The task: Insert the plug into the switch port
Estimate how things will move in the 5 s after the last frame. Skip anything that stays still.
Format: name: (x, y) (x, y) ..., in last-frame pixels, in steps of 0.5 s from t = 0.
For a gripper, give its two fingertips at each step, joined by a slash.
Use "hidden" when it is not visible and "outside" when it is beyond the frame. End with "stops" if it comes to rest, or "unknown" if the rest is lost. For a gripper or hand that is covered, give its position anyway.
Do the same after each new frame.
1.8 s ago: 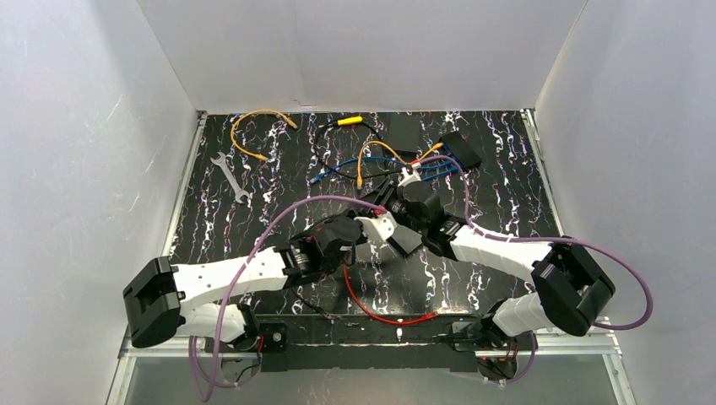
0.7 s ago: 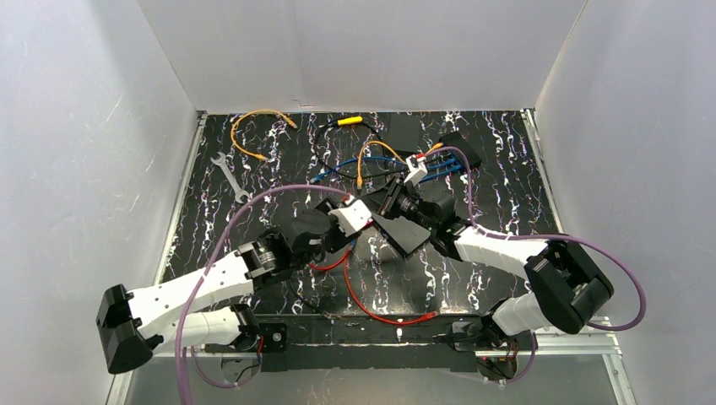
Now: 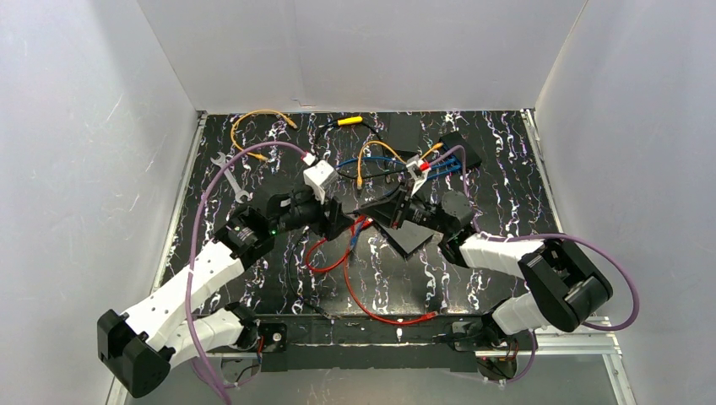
short red network cable: (332, 245) (340, 234) (341, 235) (341, 234) (341, 233) (341, 233) (343, 234) (324, 217) (299, 201) (306, 217) (319, 229)
left gripper: (350, 222)/(348, 227) (362, 227)/(360, 232) (369, 232)/(367, 236) (370, 234)/(368, 238) (371, 234)/(369, 238) (372, 231)/(370, 236) (372, 230)/(370, 235) (355, 207)/(353, 212) (330, 186)/(327, 191) (336, 216)/(331, 220) (352, 240)/(347, 243)
right gripper: (355, 209)/(357, 214) (361, 217)/(362, 221) (364, 221)/(365, 226) (364, 221)/(365, 225) (366, 221)/(367, 225) (368, 222)/(369, 226) (369, 213)/(372, 230) (379, 196)/(374, 225) (386, 194)/(390, 217) (415, 190)/(416, 210) (416, 203)/(433, 219)

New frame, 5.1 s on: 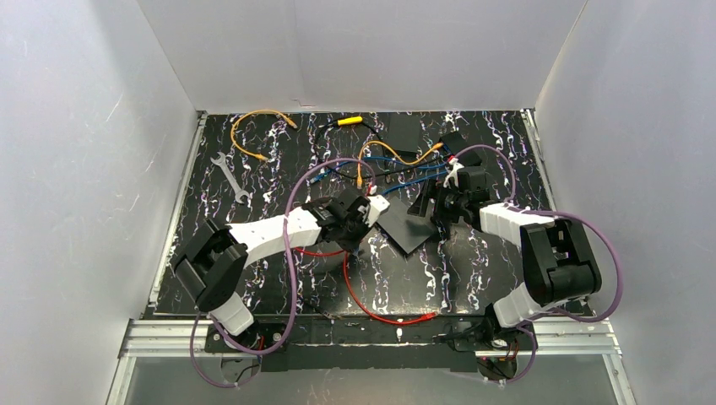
short red network cable: (322, 232) (330, 227) (332, 226) (332, 225) (331, 224) (330, 223) (329, 224) (329, 224) (329, 224) (335, 225) (336, 225)
left gripper: (357, 245)/(351, 247) (367, 239)/(362, 241) (374, 238)/(369, 241) (377, 238)/(372, 242) (379, 237)/(372, 243) (382, 240)/(375, 246) stops

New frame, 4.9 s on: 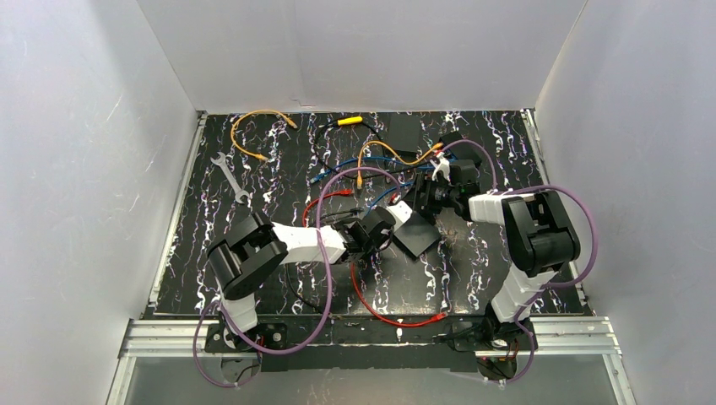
right gripper: (412, 204)/(431, 219) (414, 206)/(432, 220) (415, 206)/(433, 220) (415, 206)/(433, 220) (415, 206)/(433, 220) (415, 206)/(433, 220) (414, 205)/(432, 219) (410, 201)/(428, 216) (407, 198)/(424, 213) (404, 195)/(420, 211) (401, 195)/(417, 210)

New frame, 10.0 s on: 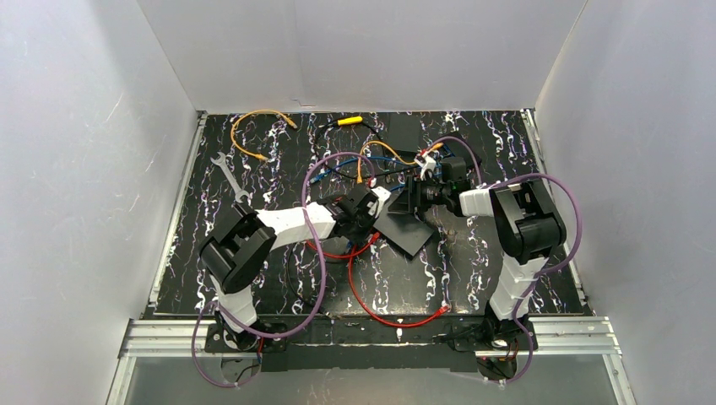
black network cable: (314, 260) (314, 260) (314, 260) (314, 260) (314, 260) (320, 261) (313, 229) (282, 186) (287, 190) (308, 211) (327, 230)
left gripper: (367, 235)/(359, 241) (369, 233)/(360, 237) (369, 229)/(360, 234) (359, 215)/(350, 218) (354, 210)/(346, 211) (341, 209)/(336, 210) (311, 179)/(306, 179) (274, 149)/(268, 149) (282, 159)/(277, 160) (306, 182)/(302, 185) (331, 204)/(327, 208)
right gripper: (395, 206)/(418, 217) (394, 206)/(416, 217) (398, 203)/(423, 216) (404, 204)/(430, 217) (407, 205)/(434, 218) (407, 205)/(434, 218) (407, 205)/(434, 218) (407, 205)/(434, 218) (403, 206)/(429, 220) (397, 208)/(421, 222) (392, 210)/(414, 224)

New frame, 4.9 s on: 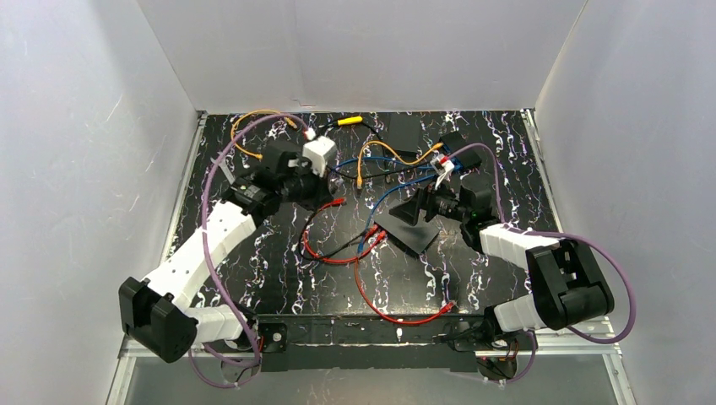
black network cable: (326, 229) (337, 236) (344, 240) (348, 242) (344, 241) (341, 239) (342, 237) (342, 234) (342, 234) (342, 235) (336, 230)
left gripper: (328, 201)/(323, 206) (357, 219)/(354, 224) (376, 229)/(374, 235) (380, 228)/(378, 234) (366, 231)/(363, 237) (355, 234)/(351, 239) (364, 233)/(360, 238) (372, 233)/(369, 237) (376, 238)/(372, 242) (375, 240)/(372, 243) (366, 229)/(362, 233)
right gripper: (392, 210)/(415, 224) (392, 207)/(410, 222) (393, 208)/(405, 222) (393, 213)/(400, 223) (384, 217)/(388, 223) (376, 220)/(378, 224) (376, 224)/(378, 228) (376, 227)/(377, 232) (376, 228)/(377, 233) (376, 229)/(377, 234) (376, 223)/(381, 235)

